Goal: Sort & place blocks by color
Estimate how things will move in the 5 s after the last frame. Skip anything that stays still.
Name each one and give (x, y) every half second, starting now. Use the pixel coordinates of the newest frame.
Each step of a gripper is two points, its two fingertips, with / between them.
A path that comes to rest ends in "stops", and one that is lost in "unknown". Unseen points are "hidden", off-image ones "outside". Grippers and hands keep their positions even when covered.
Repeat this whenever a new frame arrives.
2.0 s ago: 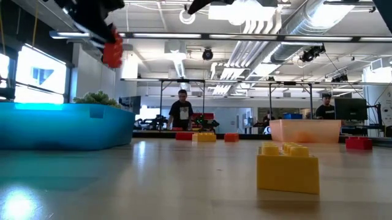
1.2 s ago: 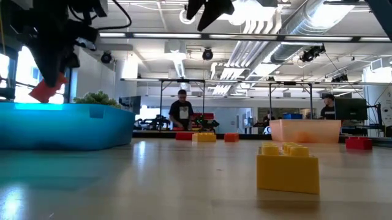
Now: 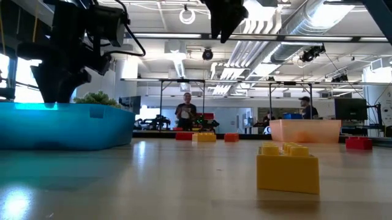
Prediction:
yellow block: (204, 137) (204, 137) (204, 137) (204, 137) (204, 137) (204, 137) (207, 136) (211, 135) (217, 133) (216, 113) (217, 86)
robot's left gripper: (61, 109)/(50, 107) (64, 106)/(51, 104) (68, 101)/(58, 99) (66, 101)/(65, 99) stops
robot's right gripper: (214, 40)/(222, 44) (199, 45)/(208, 50) (204, 55)/(208, 60) (206, 93)/(203, 95) (209, 121)/(204, 122) (206, 133)/(201, 134) (205, 142)/(203, 142) (208, 141)/(208, 141) (220, 135)/(219, 136) (219, 125)/(219, 126) (216, 86)/(218, 87)

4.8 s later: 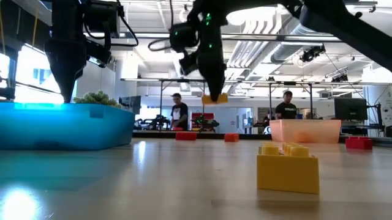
yellow block: (215, 99) (226, 75) (258, 89) (282, 108) (292, 114) hidden hidden hidden hidden hidden hidden
robot's left gripper: (68, 101)/(67, 99) (69, 101)/(69, 99) (75, 101)/(74, 99) (75, 101)/(75, 99) (73, 101)/(74, 98) (74, 101)/(75, 99) (76, 101)/(78, 100) (77, 101)/(77, 100) (87, 101)/(87, 99) (91, 100)/(91, 98) (97, 99)/(97, 97)
robot's right gripper: (215, 102)/(216, 103) (220, 76)/(221, 76) (260, 95)/(261, 94) (278, 112)/(282, 111) (289, 118)/(294, 118) (292, 120)/(301, 119) (289, 114)/(300, 115) (298, 100)/(310, 100) (350, 117)/(362, 115) (365, 130)/(375, 124) (356, 137)/(367, 132)

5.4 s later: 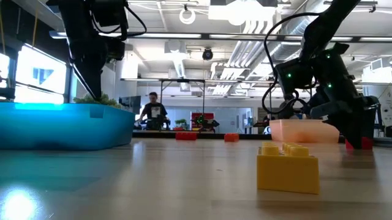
red block: (359, 143) (348, 134) (309, 102) (269, 70) (237, 38) (227, 19) hidden hidden hidden hidden hidden
robot's left gripper: (98, 99)/(99, 97) (98, 99)/(99, 97) (98, 99)/(99, 97) (98, 99)/(99, 97) (117, 92)/(118, 85) (151, 59)/(149, 41) (179, 2)/outside outside outside outside outside
robot's right gripper: (359, 150)/(370, 146) (359, 150)/(364, 149) (307, 126)/(314, 128) (256, 72)/(262, 76) (230, 36)/(235, 44) (221, 13)/(225, 23) outside outside outside outside outside

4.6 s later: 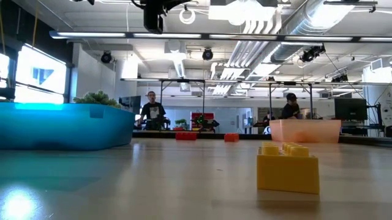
robot's left gripper: outside outside outside outside outside (150, 23)/(153, 8) (12, 34)/(12, 15) outside outside outside outside
robot's right gripper: outside outside outside outside outside outside/(208, 6) (207, 9)/(211, 18) (208, 18)/(212, 25) (208, 19)/(212, 27) (208, 19)/(212, 27) (214, 27)/(219, 37)

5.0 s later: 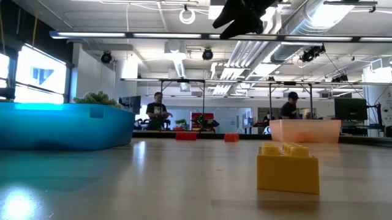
robot's left gripper: outside outside (14, 47)/(6, 15) (113, 49)/(116, 27) (134, 47)/(139, 26) (136, 48)/(141, 28) (146, 37)/(150, 15) (148, 40)/(153, 19) stops
robot's right gripper: (214, 27)/(219, 37) (242, 29)/(243, 48) (273, 27)/(279, 50) (332, 48)/(346, 60) (371, 46)/(391, 55) outside outside outside outside outside outside

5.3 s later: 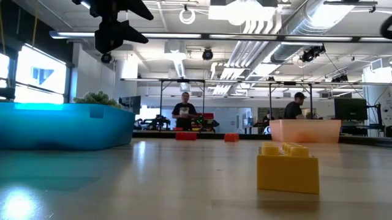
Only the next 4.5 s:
yellow block: hidden (381, 119) (311, 87) (282, 79) (262, 87) (238, 92) (232, 99) (255, 97) (279, 97) (295, 104)
robot's left gripper: (148, 40)/(152, 20) (149, 39)/(151, 20) (149, 38)/(149, 20) (149, 38)/(149, 20) (152, 36)/(152, 17) (159, 46)/(162, 32) (159, 55)/(164, 43) (156, 61)/(162, 51) (152, 67)/(160, 58) (152, 66)/(161, 57)
robot's right gripper: outside (384, 127)/outside (293, 88)/(308, 97) (266, 79)/(280, 87) (252, 85)/(263, 92) (227, 91)/(236, 97) (221, 96)/(227, 101) (241, 93)/(246, 96) (277, 102)/(282, 102) (292, 109)/(297, 107)

